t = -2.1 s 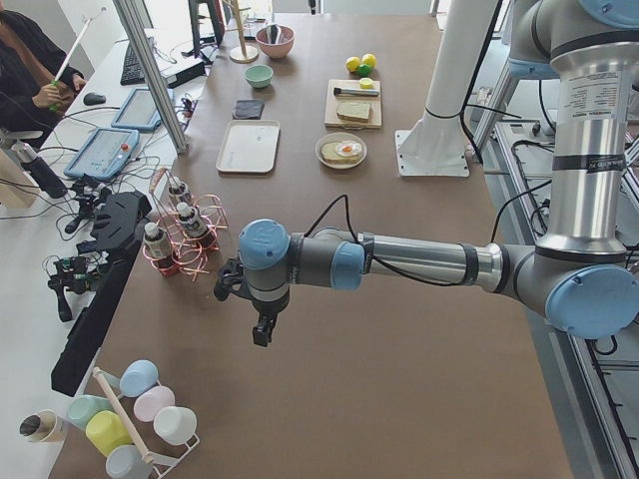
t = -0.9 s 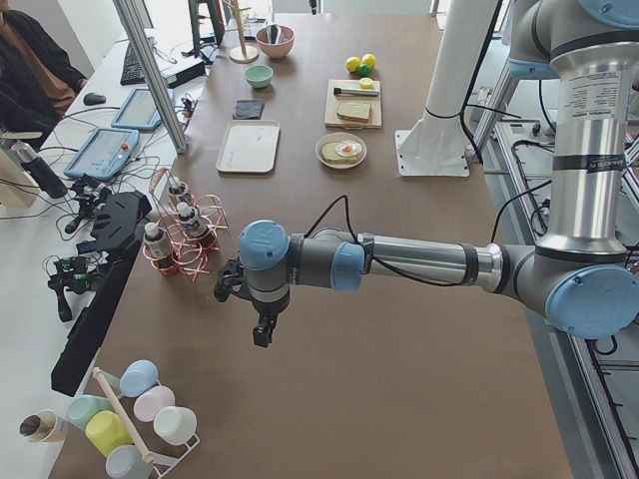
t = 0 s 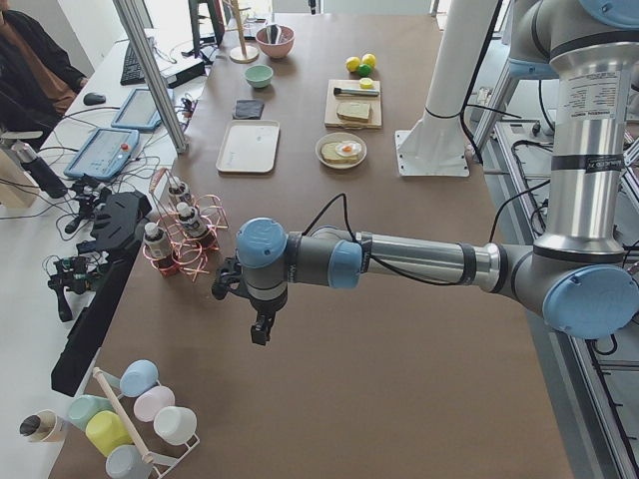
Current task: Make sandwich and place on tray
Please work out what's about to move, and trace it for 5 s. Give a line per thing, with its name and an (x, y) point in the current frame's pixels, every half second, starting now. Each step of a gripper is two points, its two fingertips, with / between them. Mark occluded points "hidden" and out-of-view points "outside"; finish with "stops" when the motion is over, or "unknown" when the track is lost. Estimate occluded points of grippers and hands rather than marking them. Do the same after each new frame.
robot's left gripper: (265, 338)/(278, 304) (265, 338)/(278, 304) (265, 338)/(278, 303) (265, 338)/(278, 303) (265, 338)/(278, 303) (265, 338)/(278, 304) (263, 334)/(276, 300) (240, 293)/(259, 262) (229, 244)/(251, 218) (242, 218)/(259, 193) (246, 212)/(263, 187)
robot's right gripper: (315, 15)/(312, 6) (314, 14)/(311, 6) (314, 14)/(311, 6) (314, 14)/(311, 6) (314, 14)/(311, 6) (314, 14)/(311, 6) (313, 13)/(309, 5) (308, 11)/(303, 2) (301, 2)/outside (297, 5)/outside (294, 16)/(291, 10)

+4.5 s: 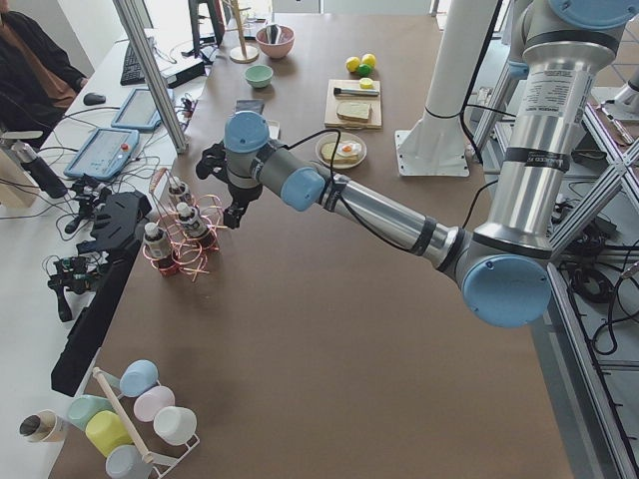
robot's right gripper: (296, 5)/outside (294, 17)/(292, 11) (299, 37)/(297, 33) (313, 59)/(313, 55) (337, 80)/(337, 74) (351, 97)/(352, 91) (353, 106)/(353, 100) (356, 109)/(355, 106) (356, 108)/(356, 107) (355, 104)/(355, 103) (351, 109)/(352, 109)

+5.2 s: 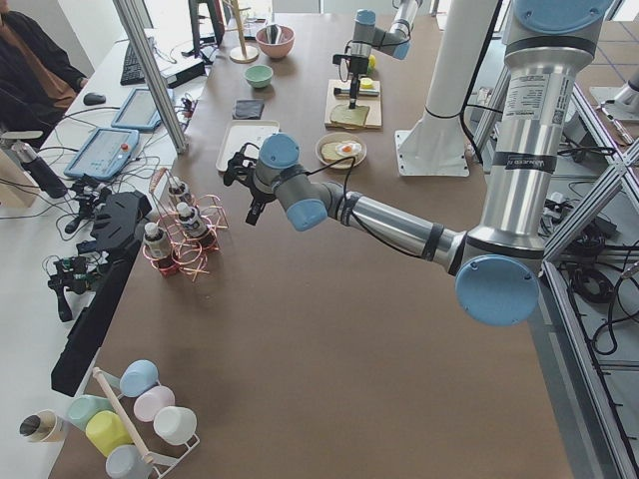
plain bread slice: (349, 116) (351, 128) (348, 134) (345, 140) (342, 145) stops
robot's left gripper: (252, 220)/(263, 195) (252, 220)/(264, 194) (253, 220)/(265, 195) (253, 221)/(265, 196) (253, 221)/(265, 196) (255, 216)/(266, 191) (265, 202)/(274, 178) (285, 189)/(290, 165) (307, 179)/(310, 157) (325, 169)/(326, 157) (336, 171)/(336, 159)
robot's right gripper: (353, 114)/(353, 114) (354, 128)/(354, 127) (349, 136)/(349, 135) (346, 138)/(347, 138) (345, 140)/(346, 139) (340, 132)/(342, 130) (324, 114)/(329, 112) (306, 90)/(311, 84) (299, 67)/(300, 60) (293, 57)/(294, 50) (293, 56)/(294, 48)

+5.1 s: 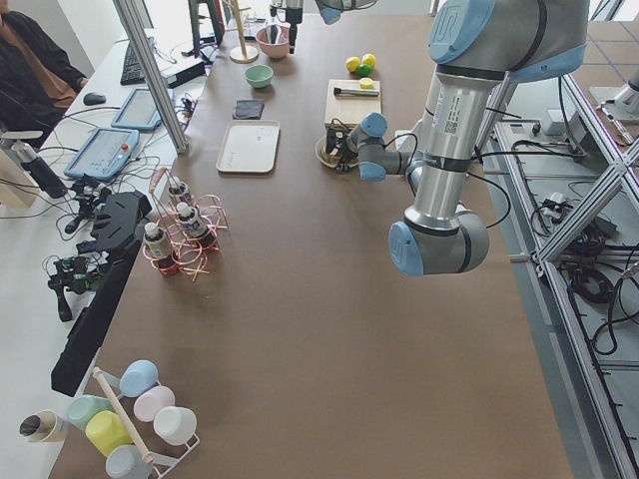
plain bread slice: (341, 147) (343, 146) (344, 144) (340, 139) (327, 125) (310, 114) (282, 114) (254, 115) (247, 124) (241, 131) (246, 135)
round white plate: (340, 151) (342, 150) (343, 148) (339, 143) (326, 129) (310, 118) (282, 118) (255, 119) (248, 127) (243, 134) (247, 137)
bread slice with fried egg: (340, 152) (342, 151) (343, 149) (339, 144) (326, 130) (310, 119) (282, 119) (255, 120) (248, 129) (242, 136) (246, 139)
robot's left gripper: (336, 172)/(337, 160) (338, 176)/(339, 167) (342, 174)/(343, 167) (343, 166)/(343, 165) (336, 153)/(336, 152) (316, 135)/(316, 134) (296, 132)/(296, 131) (268, 136)/(267, 135) (256, 146)/(255, 145) (254, 151)/(254, 150) (258, 154)/(257, 153)

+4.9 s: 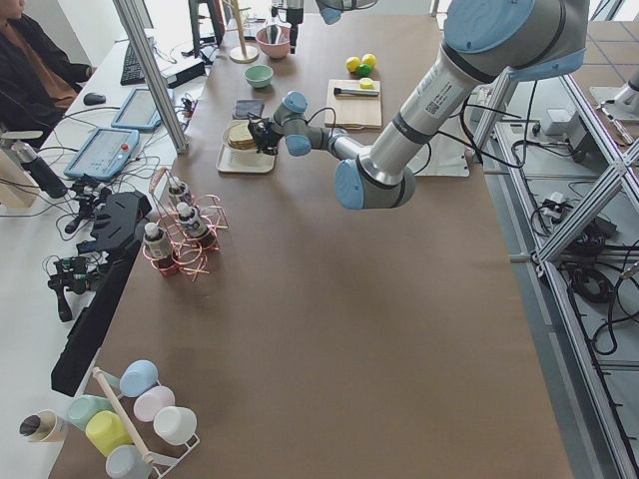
robot's left gripper: (258, 153)/(257, 152) (260, 156)/(258, 153) (256, 160)/(248, 143) (243, 169)/(238, 148) (232, 176)/(231, 153) (222, 180)/(224, 156) (221, 207)/(227, 179) (217, 248)/(231, 220) (203, 304)/(225, 276) (258, 334)/(274, 302) (271, 343)/(284, 310)
robot's right gripper: (294, 56)/(295, 48) (293, 56)/(295, 49) (293, 55)/(294, 48) (288, 49)/(290, 43) (284, 44)/(286, 37) (283, 42)/(285, 34) (285, 35)/(286, 29) (290, 21)/(289, 12) (301, 3)/outside (315, 1)/outside (321, 4)/outside

